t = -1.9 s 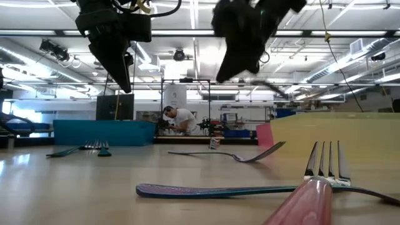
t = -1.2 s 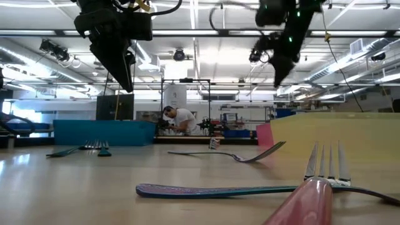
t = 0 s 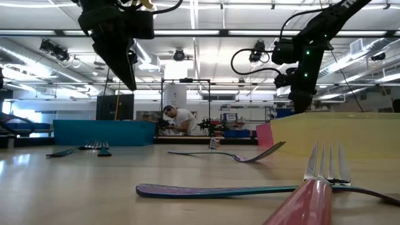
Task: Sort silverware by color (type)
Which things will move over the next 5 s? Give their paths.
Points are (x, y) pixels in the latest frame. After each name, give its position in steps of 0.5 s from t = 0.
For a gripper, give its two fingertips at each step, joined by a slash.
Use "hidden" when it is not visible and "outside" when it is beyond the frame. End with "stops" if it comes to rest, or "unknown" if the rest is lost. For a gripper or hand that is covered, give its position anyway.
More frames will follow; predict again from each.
iridescent metal fork: hidden hidden hidden hidden hidden hidden hidden (12, 169) (77, 112) (143, 77) (188, 47)
robot's left gripper: (133, 89)/(131, 85) (94, 86)/(83, 78) (41, 81)/(12, 67) outside outside outside outside outside (72, 108)/(71, 108) (140, 81)/(140, 81) (193, 47)/(193, 47)
robot's right gripper: (296, 118)/(297, 116) (295, 118)/(297, 116) (279, 101)/(281, 100) (270, 91)/(271, 92) (270, 87)/(271, 89) (270, 86)/(271, 88) (270, 86)/(271, 88) (270, 86)/(271, 88) (263, 63)/(263, 67) (255, 23)/(255, 28) (249, 36)/(250, 39)

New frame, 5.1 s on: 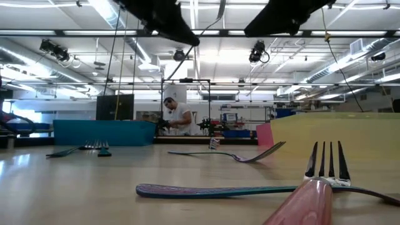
iridescent metal fork: (196, 41) (216, 36) (226, 39) (228, 42) (243, 48) (288, 66) (338, 94) hidden hidden hidden hidden
robot's left gripper: (197, 42)/(198, 42) (218, 40)/(218, 40) (226, 45)/(226, 44) (226, 46)/(226, 45) (223, 48)/(227, 47) (194, 57)/(195, 57) (152, 91)/(152, 92) (139, 97)/(138, 99) (140, 95)/(139, 98) (183, 90)/(182, 89) (206, 104)/(204, 105)
robot's right gripper: (245, 34)/(246, 37) (229, 27)/(232, 30) (223, 34)/(227, 36) (221, 35)/(222, 36) (235, 42)/(235, 43) (280, 67)/(280, 67) (342, 102)/(342, 102) (342, 102)/(342, 102) (325, 96)/(325, 95) (308, 90)/(309, 89) (304, 91)/(306, 90)

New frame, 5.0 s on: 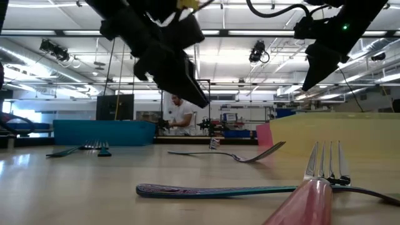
iridescent metal fork: (104, 149) (104, 149) (104, 149) (104, 149) (104, 149) (106, 148) (115, 144) (124, 139) (137, 131) (160, 113) (184, 95)
iridescent metal fork: (72, 149) (72, 149) (72, 149) (72, 149) (72, 149) (72, 149) (69, 149) (66, 149) stops
robot's left gripper: (206, 104)/(204, 105) (215, 114)/(213, 116) (179, 138)/(172, 142) (140, 129)/(131, 133) (111, 129)/(97, 131) (112, 140)/(95, 142) (112, 153)/(98, 155) (111, 154)/(111, 154) (137, 130)/(137, 130) (165, 108)/(165, 108) (189, 93)/(189, 93)
robot's right gripper: (304, 91)/(306, 90) (302, 90)/(304, 89) (302, 90)/(304, 89) (300, 90)/(303, 90) (299, 90)/(302, 90) (299, 91)/(302, 90) (299, 90)/(301, 90) (298, 90)/(301, 90) (294, 87)/(297, 86) (290, 69)/(293, 69) (285, 53)/(287, 54)

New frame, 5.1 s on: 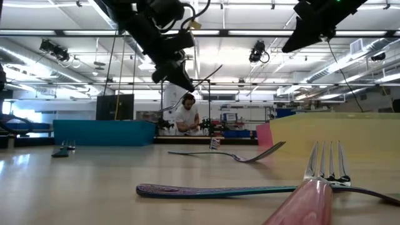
iridescent metal fork: (189, 91) (190, 83) (189, 84) (189, 81) (192, 74) (195, 68) (202, 62) (206, 60) (206, 62) (228, 65) (268, 85)
robot's left gripper: (193, 89)/(193, 89) (194, 80)/(194, 80) (192, 81)/(192, 81) (192, 78)/(192, 78) (192, 74)/(192, 74) (197, 65)/(197, 65) (204, 60)/(204, 60) (210, 54)/(210, 54) (210, 55)/(210, 55) (207, 63)/(209, 63) (205, 74)/(207, 75)
robot's right gripper: (283, 51)/(285, 52) (269, 34)/(271, 33) (259, 39)/(262, 38) (250, 41)/(256, 40) (244, 43)/(248, 44) (223, 49)/(227, 51) (212, 48)/(217, 50) (208, 37)/(212, 41) (209, 41)/(210, 42) (220, 45)/(220, 45) (259, 76)/(259, 76)

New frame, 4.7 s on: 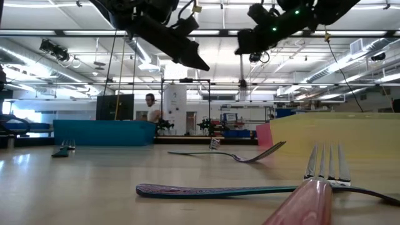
iridescent metal fork: (242, 67) (286, 97) hidden hidden hidden hidden hidden hidden hidden hidden hidden
robot's left gripper: (206, 67)/(209, 68) (205, 76)/(207, 77) (210, 73)/(212, 72) (213, 67)/(216, 64) (216, 58)/(219, 51) (235, 65)/(241, 53) (234, 62)/(239, 49) (232, 60)/(236, 47) (235, 54)/(240, 41) (244, 44)/(248, 31) (243, 60)/(248, 52)
robot's right gripper: (235, 52)/(235, 52) (273, 92)/(273, 92) (282, 115)/(282, 114) (285, 114)/(286, 110) (281, 92)/(283, 89) (281, 81)/(283, 79) (285, 69)/(286, 76) (307, 29)/(305, 45) (334, 77)/(333, 94) (335, 123)/(336, 140) (333, 137)/(334, 153)

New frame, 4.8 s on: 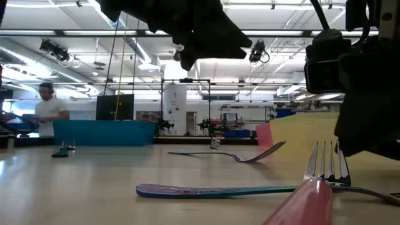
pink-handled fork: (312, 191) (308, 192) (304, 192) (300, 192) (284, 189) (260, 175) (253, 134) (247, 93) (241, 89) (232, 74) (227, 66)
iridescent metal fork: (275, 191) (274, 191) (274, 191) (274, 191) (276, 190) (283, 185) (289, 182) (294, 179) stops
robot's left gripper: (245, 54)/(249, 44) (242, 64)/(246, 58) (241, 66)/(245, 60) (241, 66)/(245, 59) (240, 68)/(244, 62) (236, 75)/(240, 70) (233, 69)/(237, 64) (234, 69)/(237, 61) (233, 70)/(236, 59) (232, 71)/(236, 60) (232, 68)/(235, 57)
robot's right gripper: (340, 138)/(341, 154) (324, 137)/(327, 154) (319, 143)/(321, 160) (308, 142)/(310, 159) (300, 154)/(301, 155) (293, 124)/(293, 124) (290, 69)/(290, 69) (285, 58)/(285, 58) (275, 63)/(275, 63) (268, 51)/(268, 51) (259, 45)/(259, 46)

